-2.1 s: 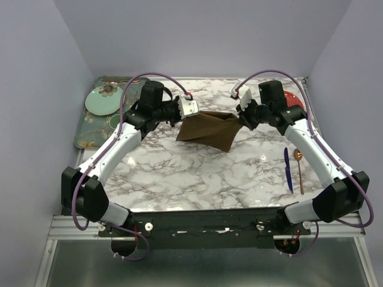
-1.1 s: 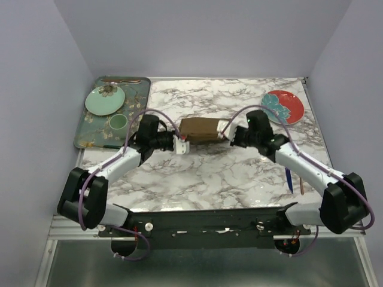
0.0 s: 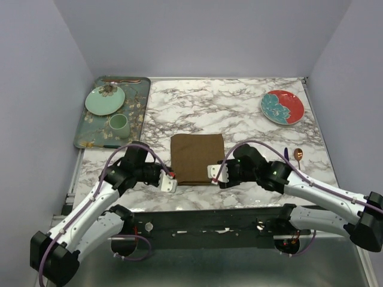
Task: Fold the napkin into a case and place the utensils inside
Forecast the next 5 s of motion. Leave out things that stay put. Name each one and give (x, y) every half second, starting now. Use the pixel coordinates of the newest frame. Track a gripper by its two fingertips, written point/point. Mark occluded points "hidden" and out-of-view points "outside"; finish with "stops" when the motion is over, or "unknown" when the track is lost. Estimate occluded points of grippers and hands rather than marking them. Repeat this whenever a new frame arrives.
robot's left gripper: (174, 173)/(173, 177) (176, 176)/(176, 176) (177, 182)/(177, 182) (174, 179)/(174, 181) (175, 145)/(176, 147) (169, 146)/(172, 148) (170, 148)/(172, 150) (178, 135)/(181, 136) (175, 143)/(178, 143) (163, 155)/(166, 156) (169, 151)/(171, 153)
robot's right gripper: (222, 178)/(221, 167) (219, 172)/(221, 168) (217, 181)/(219, 179) (219, 179)/(221, 177) (220, 175)/(222, 172) (225, 179)/(227, 175) (225, 183)/(226, 179) (214, 174)/(216, 171) (217, 182)/(220, 179) (221, 160)/(225, 154) (223, 169)/(228, 163)

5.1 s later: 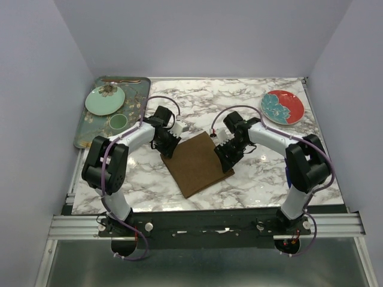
robot's left gripper: (169, 155)/(171, 157) (168, 173)/(169, 174) (170, 162)/(173, 165) (172, 163)/(174, 165) (172, 164)/(174, 166) (173, 164)/(175, 166) (184, 153)/(185, 155) (216, 161)/(216, 161) (224, 166)/(224, 166) (225, 170)/(225, 170) (221, 168)/(221, 168)
robot's right gripper: (224, 172)/(229, 168) (223, 162)/(228, 158) (222, 154)/(233, 148) (226, 157)/(238, 156) (225, 154)/(233, 156) (230, 155)/(231, 155) (230, 151)/(230, 151) (230, 153)/(230, 153) stops

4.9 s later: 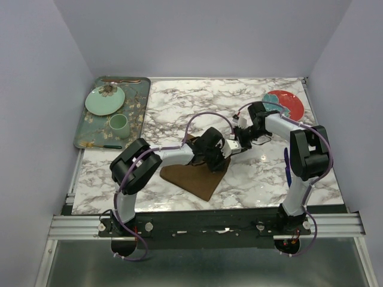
robot's left gripper: (224, 169)/(224, 169) (199, 175)/(199, 175) (196, 182)/(196, 182) (195, 181)/(195, 181) (185, 159)/(185, 159) (177, 131)/(181, 132) (184, 128)/(188, 129) (186, 135)/(190, 136) (189, 136)/(190, 137) (188, 140)/(188, 140) (184, 151)/(184, 151)
robot's right gripper: (228, 155)/(228, 155) (228, 152)/(228, 152) (223, 157)/(223, 157) (219, 172)/(219, 172) (221, 174)/(221, 174) (223, 169)/(223, 169) (223, 169)/(223, 169) (223, 169)/(223, 169) (223, 168)/(223, 168) (225, 166)/(225, 166) (227, 168)/(227, 168)

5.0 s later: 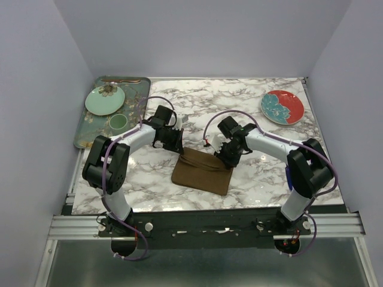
robot's left gripper: (184, 153)/(184, 153) (183, 158)/(183, 158) (190, 144)/(191, 145) (191, 162)/(191, 162) stops
robot's right gripper: (228, 168)/(228, 168) (229, 170)/(229, 170) (230, 169)/(230, 169) (229, 168)/(230, 165) (225, 156)/(228, 151) (227, 158)/(231, 154) (232, 157)/(236, 154) (233, 157)/(237, 155) (232, 154)/(236, 153) (232, 157)/(233, 157) (234, 167)/(234, 167)

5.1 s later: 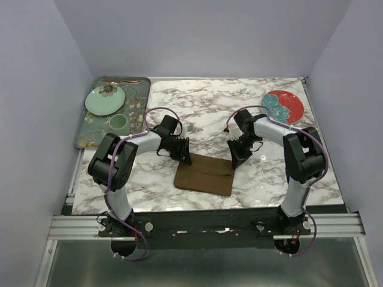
robot's left gripper: (191, 163)/(191, 163) (188, 151)/(191, 153) (192, 163)/(193, 163) (194, 163)/(195, 164) (210, 150)/(213, 150) (207, 157)/(210, 156) (193, 154)/(194, 152) (220, 153)/(220, 153) (221, 157)/(221, 157) stops
robot's right gripper: (233, 168)/(233, 168) (230, 158)/(230, 158) (228, 156)/(229, 156) (230, 165)/(230, 165) (230, 165)/(230, 165) (230, 165)/(230, 165) (230, 165)/(231, 165) (230, 165)/(231, 164) (231, 164)/(231, 164) (231, 163)/(232, 163) (232, 170)/(232, 170)

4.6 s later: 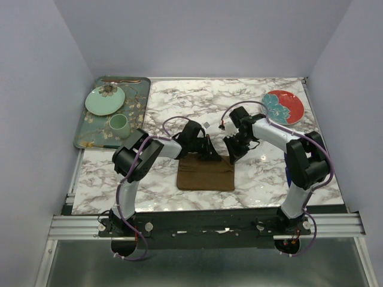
brown cloth napkin: (206, 172) (204, 171) (202, 171) (203, 168) (202, 165) stops
robot's left gripper: (220, 158)/(220, 158) (219, 158)/(219, 158) (215, 154)/(215, 154) (212, 157)/(212, 157) (213, 156)/(213, 156) (213, 154)/(213, 154) (220, 147)/(220, 147) (222, 152)/(222, 152) (221, 152)/(221, 152) stops
robot's right gripper: (231, 163)/(231, 163) (231, 170)/(232, 170) (232, 169)/(232, 169) (230, 159)/(230, 159) (229, 165)/(230, 165) (229, 166)/(230, 166) (230, 166)/(231, 165) (230, 166)/(231, 165) (226, 152)/(233, 150) (223, 163)/(225, 164) (222, 157)/(225, 161)

